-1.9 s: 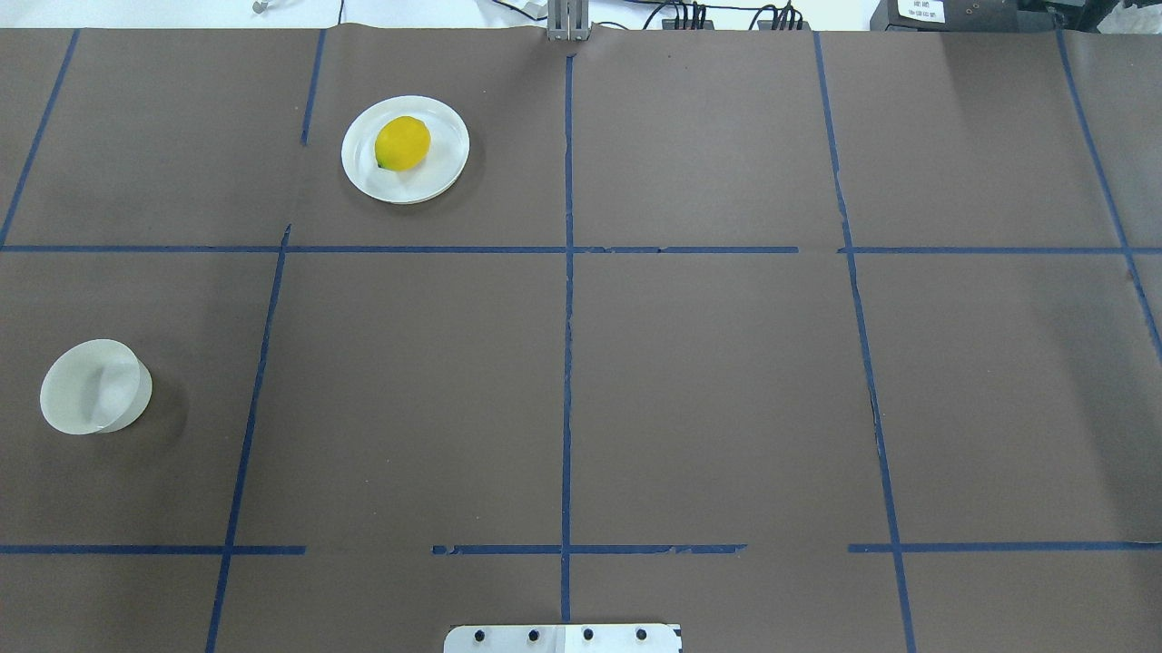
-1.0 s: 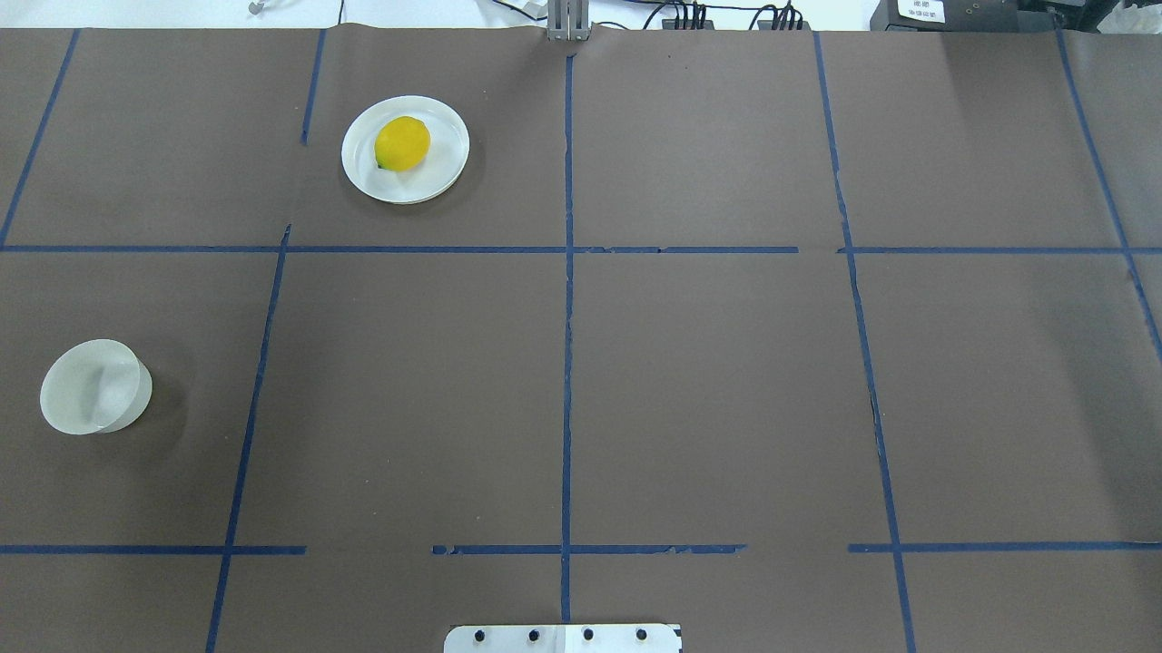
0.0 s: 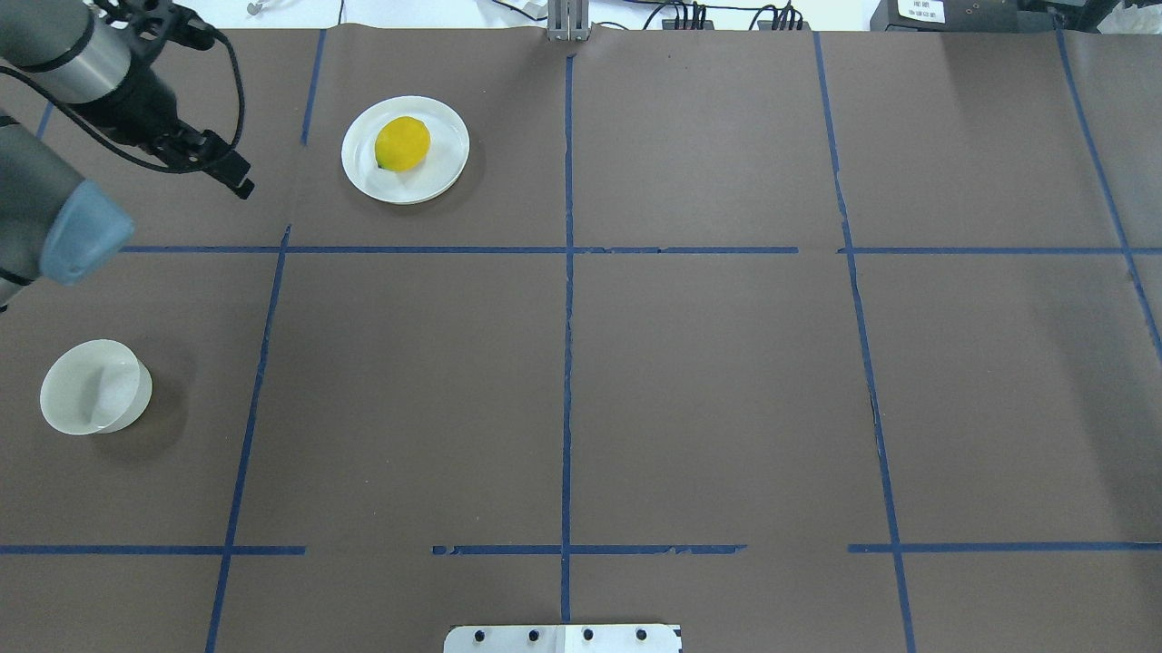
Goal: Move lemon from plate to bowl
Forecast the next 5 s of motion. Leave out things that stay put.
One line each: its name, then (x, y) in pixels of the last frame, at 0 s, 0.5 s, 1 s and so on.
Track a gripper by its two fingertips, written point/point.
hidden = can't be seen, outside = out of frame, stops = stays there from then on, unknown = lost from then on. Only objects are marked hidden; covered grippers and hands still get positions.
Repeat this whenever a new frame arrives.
yellow lemon: (401, 143) (401, 143) (401, 143) (401, 143) (401, 143) (400, 143) (365, 124) (263, 127) (94, 232) (56, 289) (64, 337)
black robot gripper: (247, 190)/(196, 167) (361, 146)/(309, 126) (414, 133)/(360, 117) (422, 143)/(369, 124) (425, 151)/(373, 131) (428, 158)/(375, 136) (390, 137)/(340, 119) (292, 141)/(241, 121) (129, 252)/(78, 225) (94, 306)/(45, 280) (96, 351)/(51, 329)

